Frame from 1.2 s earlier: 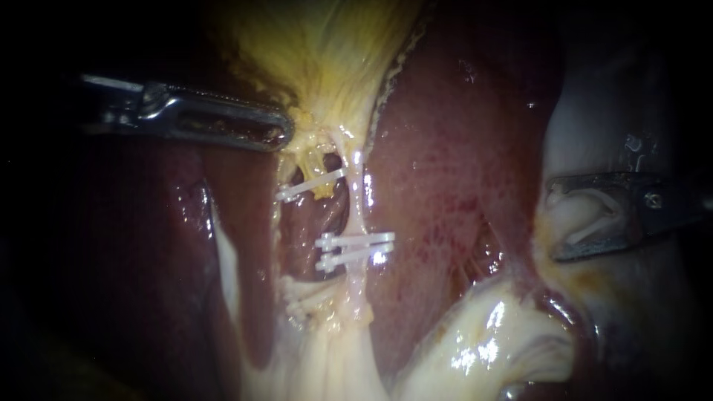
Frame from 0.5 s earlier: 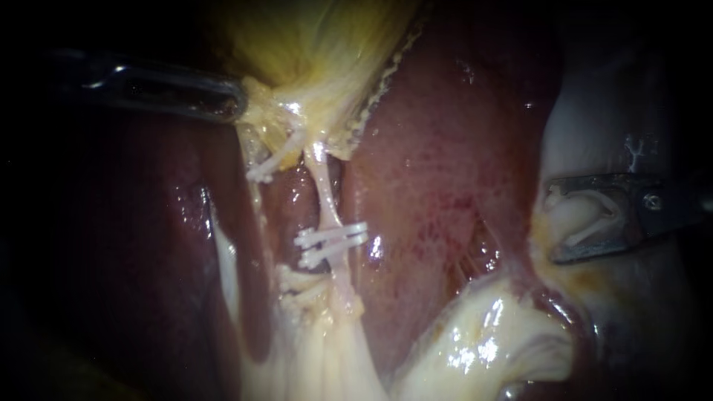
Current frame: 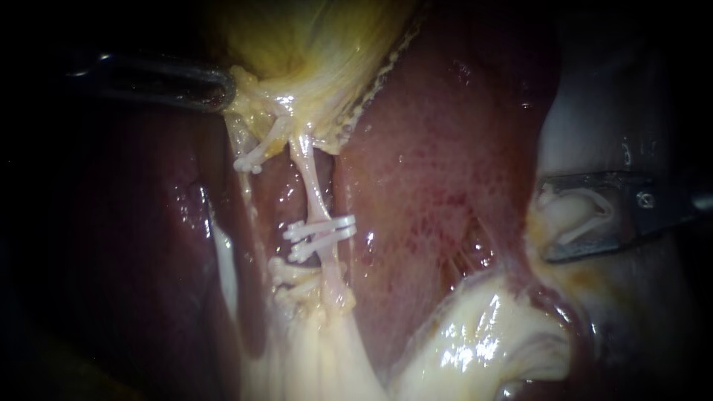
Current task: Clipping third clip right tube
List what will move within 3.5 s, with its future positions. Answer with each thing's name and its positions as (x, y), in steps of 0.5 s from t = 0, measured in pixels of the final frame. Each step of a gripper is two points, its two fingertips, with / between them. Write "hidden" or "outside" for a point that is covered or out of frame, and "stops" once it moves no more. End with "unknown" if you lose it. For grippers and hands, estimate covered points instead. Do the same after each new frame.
white surgical clip: (580, 218) (529, 206) (459, 198) (399, 184) (351, 182) (320, 178) (310, 176) (309, 167)
right gripper: (540, 183)/(544, 257) (490, 173)/(489, 247) (422, 174)/(412, 237) (372, 167)/(351, 214) (319, 169)/(306, 210) (279, 166)/(278, 204) (265, 167)/(271, 202) (263, 166)/(269, 188)

